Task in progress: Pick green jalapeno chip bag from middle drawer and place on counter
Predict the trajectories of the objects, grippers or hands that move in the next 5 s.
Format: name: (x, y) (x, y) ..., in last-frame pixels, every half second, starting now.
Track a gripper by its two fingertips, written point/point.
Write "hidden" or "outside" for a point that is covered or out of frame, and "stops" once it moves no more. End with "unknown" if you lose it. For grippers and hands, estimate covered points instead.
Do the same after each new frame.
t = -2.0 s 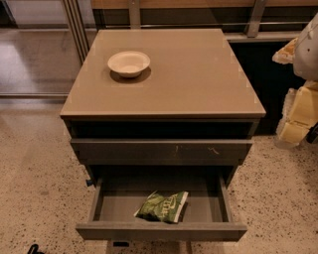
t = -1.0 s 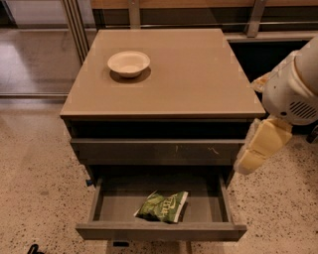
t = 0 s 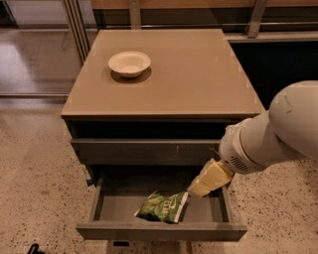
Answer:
robot gripper: (191, 193)/(224, 135) (188, 200)/(219, 146) (182, 204)/(213, 157) (173, 209)/(203, 170) (164, 210)/(194, 178) (159, 212)/(188, 183) (157, 212)/(187, 184) (155, 209)/(184, 187) (154, 206)/(181, 190) (153, 204)/(178, 191) (157, 207)/(175, 194)

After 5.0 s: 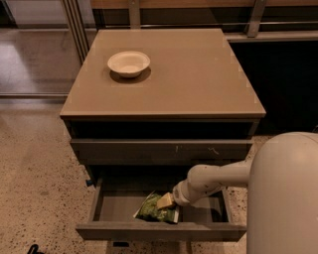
green jalapeno chip bag: (160, 208) (162, 207) (164, 207) (170, 204) (175, 198) (177, 195) (177, 195) (178, 188) (181, 168) (183, 148) (185, 125)
robot gripper: (157, 207)/(175, 194) (161, 205)/(175, 195) (165, 204)/(175, 196) (171, 201)/(178, 195) (176, 196)/(182, 190) (177, 193)/(183, 188) (176, 193)/(183, 188) (178, 186)/(184, 181) (181, 166)/(188, 160) (184, 147)/(191, 140) (186, 125)/(193, 118)

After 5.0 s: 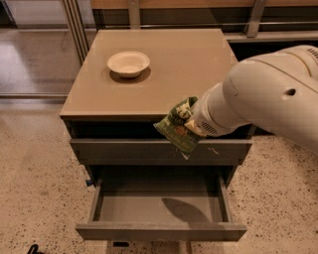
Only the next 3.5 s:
green jalapeno chip bag: (185, 125) (189, 98) (194, 75) (198, 67) (201, 65) (202, 65) (201, 65) (195, 72)
robot gripper: (186, 125)/(193, 118) (190, 97)/(197, 90) (193, 73)/(201, 67) (195, 62)/(202, 57) (196, 58)/(204, 53) (197, 57)/(204, 52) (196, 57)/(203, 53) (187, 73)/(210, 49)

